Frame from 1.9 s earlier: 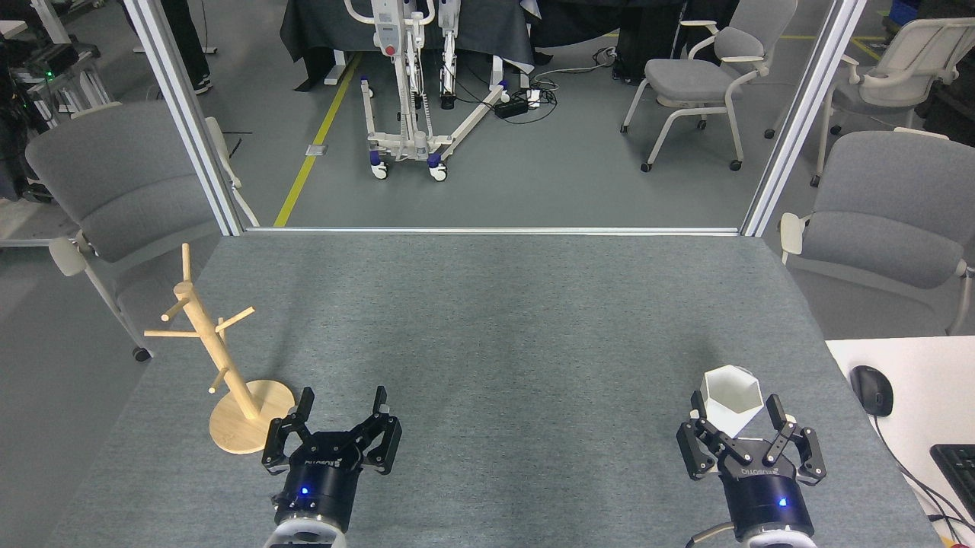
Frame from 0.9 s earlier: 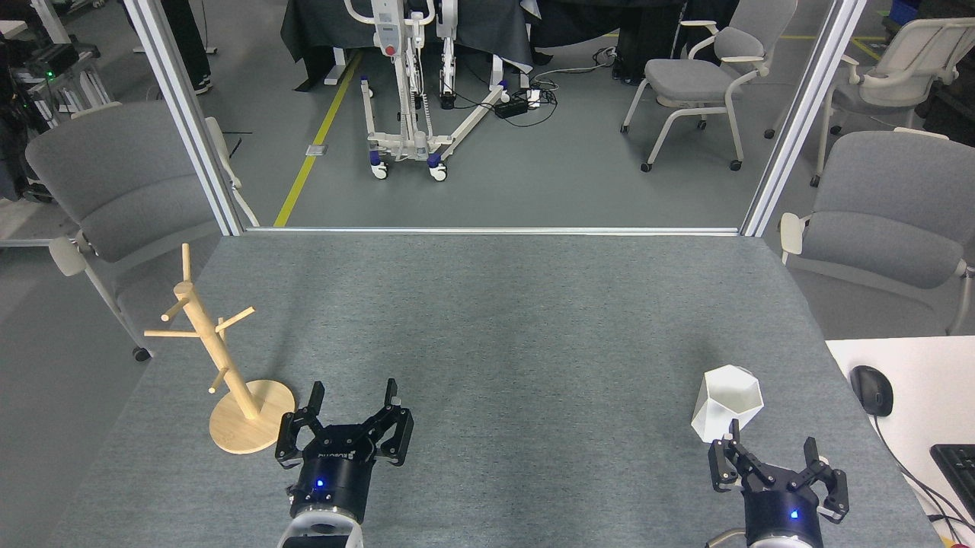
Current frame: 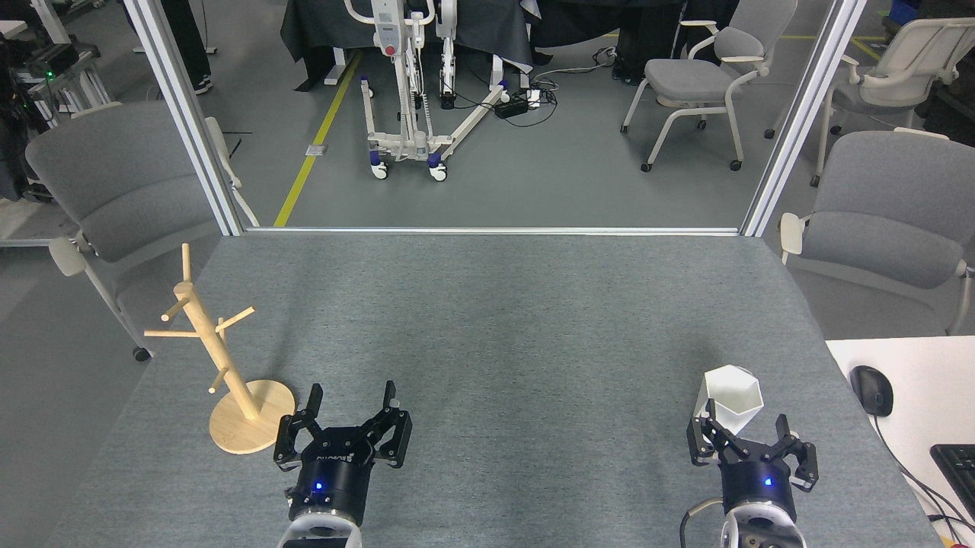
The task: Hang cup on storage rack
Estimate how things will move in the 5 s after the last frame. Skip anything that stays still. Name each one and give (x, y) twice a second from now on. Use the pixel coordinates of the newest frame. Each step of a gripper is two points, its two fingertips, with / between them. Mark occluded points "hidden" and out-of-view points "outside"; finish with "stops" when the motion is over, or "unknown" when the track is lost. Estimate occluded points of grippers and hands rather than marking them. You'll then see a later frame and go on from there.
robot's left gripper: (311, 383)/(378, 378) (312, 384)/(379, 379) (312, 385)/(378, 380) (312, 384)/(378, 379) (313, 389)/(379, 384) (314, 391)/(380, 386) (316, 393)/(381, 388) (316, 394)/(382, 389) (318, 398)/(383, 394) stops
robot's right gripper: (777, 420)/(712, 408) (766, 416)/(702, 405) (761, 416)/(698, 406) (758, 408)/(696, 399) (759, 408)/(698, 398) (764, 407)/(702, 401) (763, 401)/(701, 397) (769, 401)/(707, 397) (777, 401)/(715, 397) (781, 403)/(719, 399) (764, 398)/(702, 396)

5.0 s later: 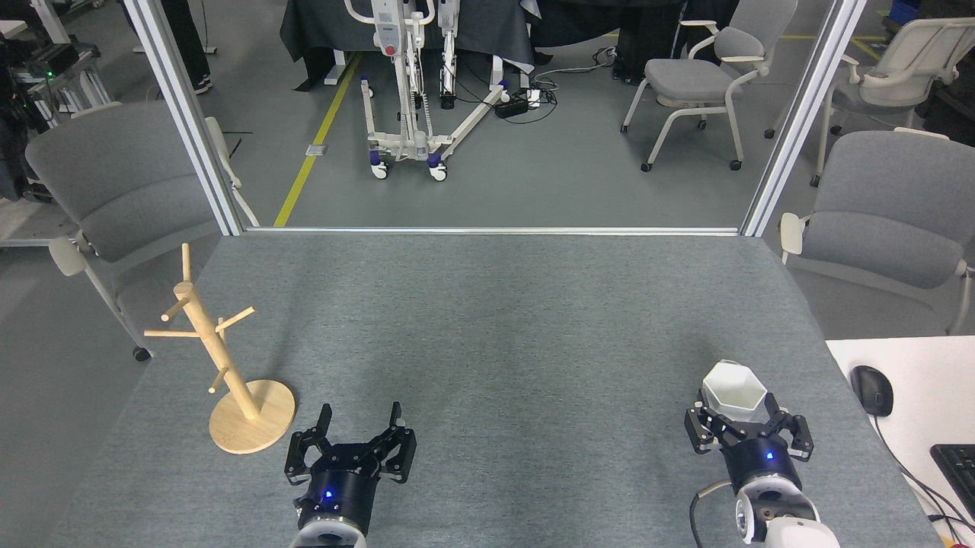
white hexagonal cup: (730, 397) (731, 397) (730, 392) (729, 390) (728, 390) (727, 390) (727, 385) (735, 330) (653, 302) (574, 306) (548, 309)
robot's left gripper: (321, 403)/(385, 399) (322, 403)/(385, 399) (322, 400)/(386, 396) (323, 401)/(386, 397) (322, 402)/(386, 398) (326, 403)/(389, 399) (336, 399)/(399, 399) (388, 397)/(449, 408) (478, 378)/(538, 412) (481, 338)/(541, 375) (471, 325)/(527, 363)
robot's right gripper: (764, 398)/(703, 396) (764, 399)/(702, 398) (763, 393)/(703, 393) (761, 380)/(701, 379) (760, 381)/(702, 380) (757, 382)/(703, 380) (731, 375)/(723, 374) (753, 313)/(752, 313) (668, 283)/(668, 283) (588, 290)/(588, 290) (559, 293)/(559, 293)

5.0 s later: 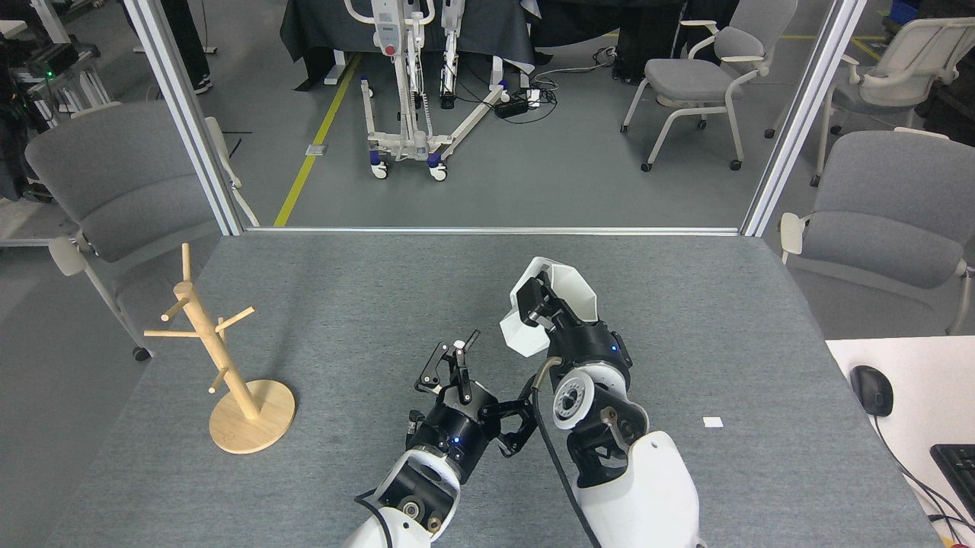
white hexagonal cup: (548, 309) (519, 317) (500, 322) (491, 326) (485, 320) (479, 326) (456, 364) (341, 421) (144, 438) (80, 411) (129, 377)
robot's left gripper: (472, 325)/(528, 363) (462, 311)/(519, 348) (457, 292)/(513, 328) (489, 313)/(489, 313) (483, 304)/(483, 304) (474, 307)/(474, 307) (480, 353)/(480, 353) (369, 414)/(369, 414) (143, 420)/(143, 420) (101, 383)/(101, 383) (161, 357)/(161, 357)
robot's right gripper: (560, 292)/(560, 292) (527, 300)/(527, 300) (509, 308)/(509, 308) (508, 321)/(499, 316) (539, 317)/(479, 290) (573, 281)/(520, 251) (767, 312)/(710, 296) (792, 374)/(725, 374) (784, 378)/(718, 379) stops

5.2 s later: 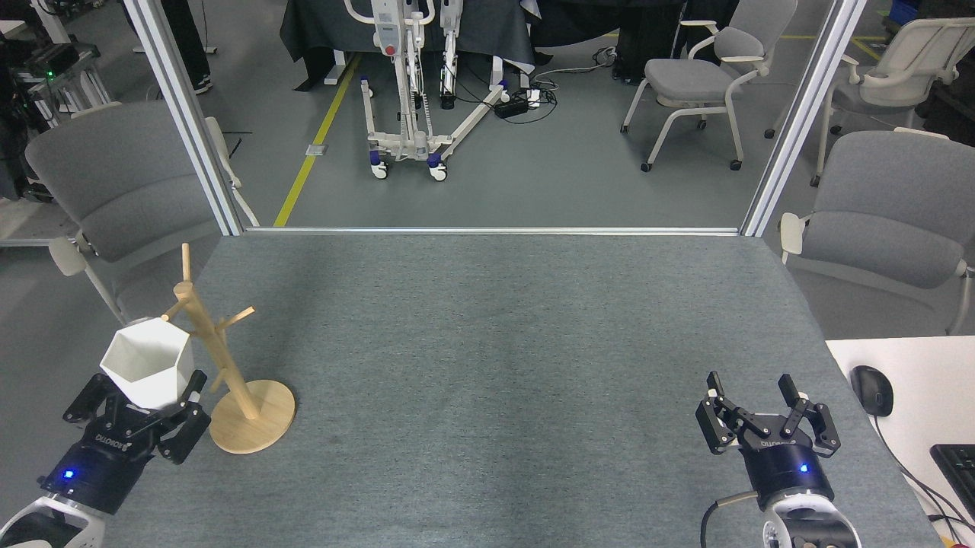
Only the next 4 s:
white hexagonal cup: (149, 364) (134, 355) (140, 350) (160, 352) (174, 359) (176, 367) (174, 377) stops
robot's left gripper: (170, 346)/(170, 346) (155, 336)/(155, 336) (159, 333)/(159, 333) (179, 336)/(180, 336) (154, 334)/(211, 356) (136, 336)/(196, 355) (70, 380)/(137, 392) (136, 439)/(197, 447) (321, 365)/(378, 379)
robot's right gripper: (778, 380)/(712, 380) (777, 388)/(712, 387) (776, 388)/(712, 388) (777, 389)/(712, 389) (778, 391)/(714, 391) (778, 392)/(713, 391) (773, 390)/(708, 390) (772, 379)/(706, 381) (734, 366)/(671, 372)

